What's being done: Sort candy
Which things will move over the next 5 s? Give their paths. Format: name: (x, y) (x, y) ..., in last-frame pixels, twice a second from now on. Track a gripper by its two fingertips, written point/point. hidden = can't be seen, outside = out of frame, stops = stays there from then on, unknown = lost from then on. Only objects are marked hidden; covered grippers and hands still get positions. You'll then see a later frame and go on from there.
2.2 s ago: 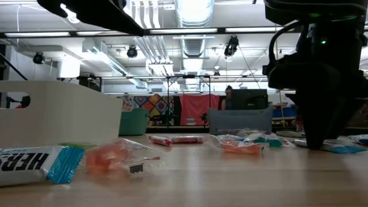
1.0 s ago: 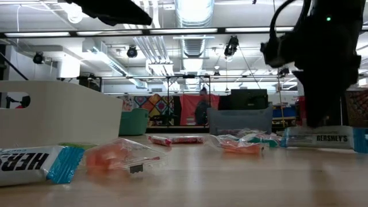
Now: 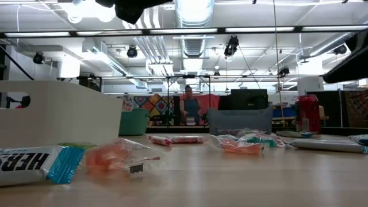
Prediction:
white and blue Hershey's bar: (329, 145) (327, 143) (325, 141) (323, 141) (324, 142) (309, 105) (260, 73) (208, 56) (176, 53) (147, 62) (136, 71)
robot's right gripper: (327, 80)/(326, 80) (331, 103)/(321, 102) (331, 142)/(322, 135) (332, 150)/(325, 143) (331, 147)/(326, 143) (321, 113)/(318, 112) (260, 65)/(260, 67) (207, 55)/(209, 60) (175, 46)/(178, 50) (148, 62)/(151, 63) (138, 76)/(141, 77)

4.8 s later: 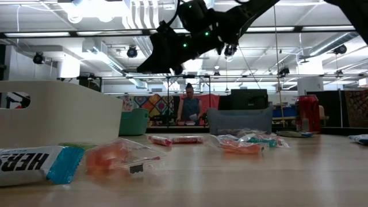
robot's left gripper: outside outside outside outside outside (141, 5)/outside (149, 60)/(142, 60) (160, 110)/(154, 111) (165, 116)/(160, 119) (165, 132)/(157, 136) (164, 141)/(157, 145)
robot's right gripper: (142, 69)/(145, 70) (133, 85)/(137, 86) (126, 92)/(130, 93) (133, 90)/(138, 92) (171, 44)/(173, 50) (247, 18)/(243, 33) outside/(297, 17) outside outside outside outside/(320, 2)

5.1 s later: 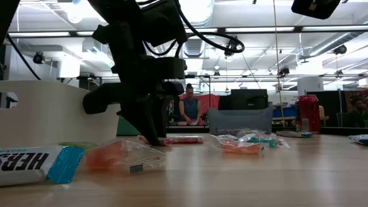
red wrapped candy roll: (155, 140) (189, 104) (223, 69) (228, 86) (231, 97) (231, 123) (231, 130) stops
robot's left gripper: (163, 141)/(157, 144) (180, 118)/(179, 118) (231, 60)/(231, 60) (228, 82)/(229, 82) (233, 93)/(234, 93) (230, 95)/(234, 96) (236, 73)/(240, 73) (232, 22)/(234, 20) outside (173, 10)/(174, 6) (160, 20)/(161, 17)
robot's right gripper: outside/(320, 2) outside/(325, 5) outside outside outside outside outside (320, 18)/(312, 32) (292, 55)/(295, 62) (262, 76)/(271, 82) (257, 96)/(267, 98)

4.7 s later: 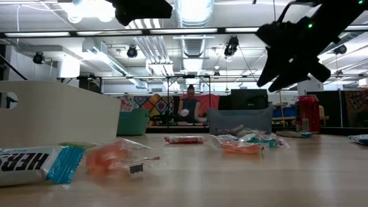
green gummy in clear wrapper: (252, 135) (252, 135) (253, 136) (251, 124) (248, 110) (247, 61) (246, 21) (246, 21) (242, 23) (233, 26) (174, 48)
robot's left gripper: (170, 14)/(171, 10) (156, 22)/(157, 19) (156, 22)/(157, 19) (156, 22)/(157, 19) (165, 23)/(167, 19) (192, 23)/(192, 17) (217, 10)/(217, 0) (234, 14)/(236, 5) (235, 10)/(235, 9) (231, 7)/(231, 7) (175, 35)/(175, 35)
robot's right gripper: (260, 85)/(270, 89) (254, 107)/(264, 108) (250, 130)/(260, 129) (254, 137)/(259, 136) (251, 116)/(252, 116) (251, 56)/(251, 56) (246, 33)/(245, 34) (247, 32)/(246, 33) (246, 33)/(246, 34) (243, 30)/(241, 37) (242, 24)/(240, 39)

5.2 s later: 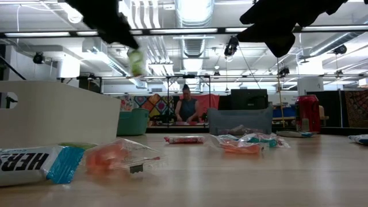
red wrapped candy roll: (185, 140) (185, 140) (185, 140) (185, 140) (185, 140) (185, 140) (185, 140) (184, 139) (181, 139) (199, 124) (231, 100)
robot's left gripper: (138, 46)/(138, 46) (85, 80)/(85, 80) (81, 93)/(81, 93) (81, 94)/(75, 93) (102, 65)/(97, 63) (114, 36)/(116, 34) (114, 36)/(116, 34) (116, 41)/(118, 41) (117, 40)/(120, 39) (119, 34)/(121, 35) (119, 32)/(122, 32)
robot's right gripper: (242, 25)/(239, 39) (241, 25)/(239, 39) (241, 26)/(239, 41) (240, 28)/(238, 43) (226, 55)/(228, 64) (210, 83)/(210, 84) (190, 105)/(191, 103) (189, 137)/(190, 133) (188, 150)/(188, 149) (183, 88)/(183, 88) (231, 85)/(232, 85)

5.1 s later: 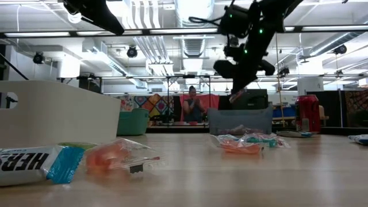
red wrapped candy roll: (237, 95) (238, 128) stops
pink gummy in clear wrapper: (266, 140) (266, 140) (266, 140) (266, 140) (266, 140) (266, 140) (265, 140) (261, 137) (245, 112) (220, 67) (209, 3)
robot's left gripper: (120, 32)/(122, 32) (120, 32)/(123, 32) (123, 33)/(126, 31) (134, 19)/(133, 14) (136, 16)/(136, 10) (137, 16)/(136, 10) (137, 16)/(137, 10) (139, 18)/(138, 12) (139, 21)/(139, 15) (148, 11)/(147, 2) (167, 1)/outside
robot's right gripper: (236, 91)/(236, 91) (241, 102)/(243, 101) (231, 82)/(235, 81) (251, 80)/(251, 82) (272, 104)/(273, 105) (267, 114)/(264, 115) (265, 142)/(264, 139) (264, 144)/(264, 144) (254, 113)/(254, 113) (216, 64)/(216, 64) (207, 0)/(207, 1)

